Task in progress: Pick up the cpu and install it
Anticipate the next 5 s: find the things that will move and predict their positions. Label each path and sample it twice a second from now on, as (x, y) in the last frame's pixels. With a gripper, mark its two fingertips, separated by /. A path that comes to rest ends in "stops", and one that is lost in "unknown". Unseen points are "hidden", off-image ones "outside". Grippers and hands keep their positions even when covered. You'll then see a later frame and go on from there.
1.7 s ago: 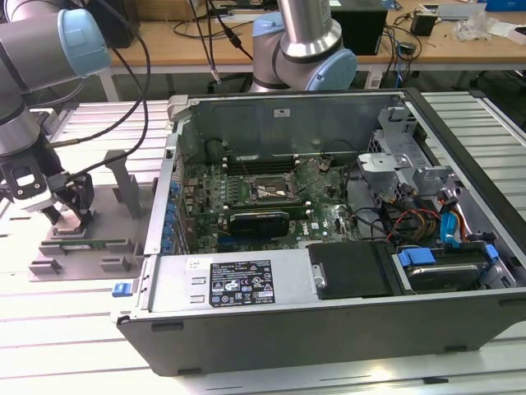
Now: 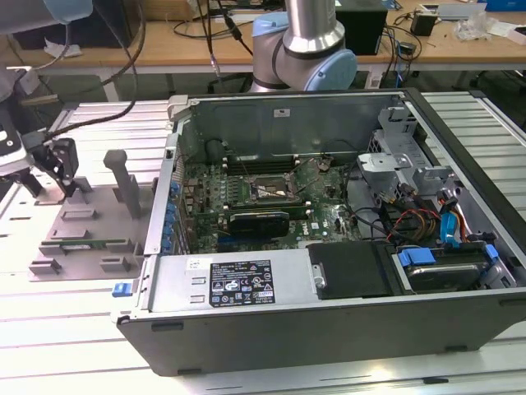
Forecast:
square silver CPU: (51, 194) (45, 184) (40, 176) (36, 170) (29, 160) (23, 152) (18, 144) (15, 137) (11, 129) (6, 118) (5, 112)
gripper: (70, 196)/(43, 197) (61, 180)/(32, 181) (57, 173)/(28, 174) (53, 165)/(23, 166) (48, 156)/(17, 157) (44, 148)/(12, 149) (41, 141)/(8, 142) (37, 133)/(4, 134) (33, 126)/outside (29, 118)/outside (23, 105)/outside

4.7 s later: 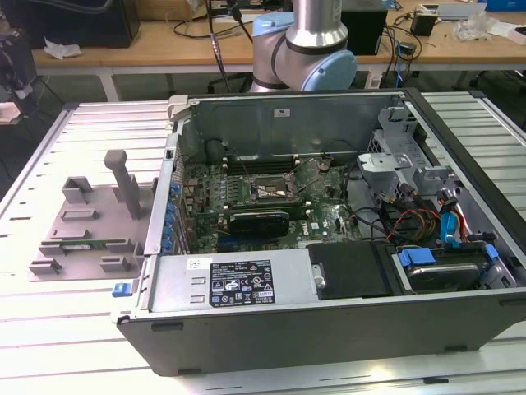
square silver CPU: (4, 114) (6, 112) (8, 109) (19, 108) (46, 107) (77, 106) (106, 105) (133, 104) (159, 103) (189, 102) (215, 101)
gripper: (26, 112)/outside (23, 105)/outside (28, 105)/outside (42, 105)/(7, 106) (66, 105)/(31, 106) (99, 104)/(65, 105) (128, 104)/(94, 105) (151, 103)/(117, 104) (182, 103)/(148, 104) (205, 103)/(171, 104) (239, 102)/(206, 103)

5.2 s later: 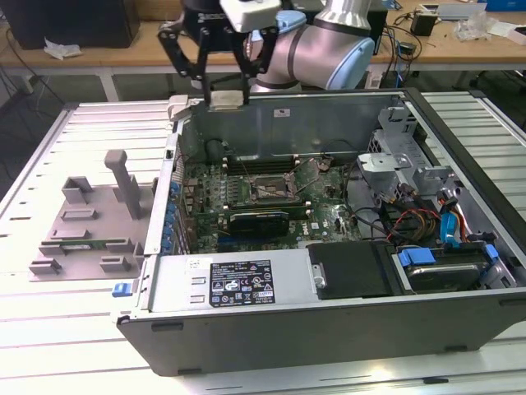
square silver CPU: (226, 100) (246, 100) (259, 103) (260, 110) (261, 118) (262, 125) (261, 132) (263, 136) (264, 141) (265, 145) (267, 148)
gripper: (249, 102)/(216, 103) (271, 102)/(238, 103) (276, 104)/(244, 105) (276, 115)/(244, 116) (278, 123)/(247, 124) (278, 128)/(248, 128) (277, 134)/(248, 134) (277, 138)/(248, 139) (282, 143)/(255, 144) (283, 148)/(256, 149) (282, 150)/(256, 152)

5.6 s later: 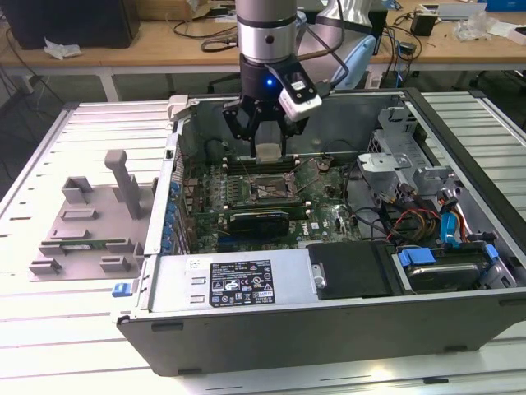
square silver CPU: (268, 153) (268, 156) (269, 159) (269, 162) stops
gripper: (281, 154)/(256, 155) (281, 161)/(256, 162) (282, 164)/(257, 165) (282, 164)/(257, 165) (282, 164)/(257, 165) (282, 165)/(257, 166) (282, 165)/(257, 165) (282, 167)/(258, 165) stops

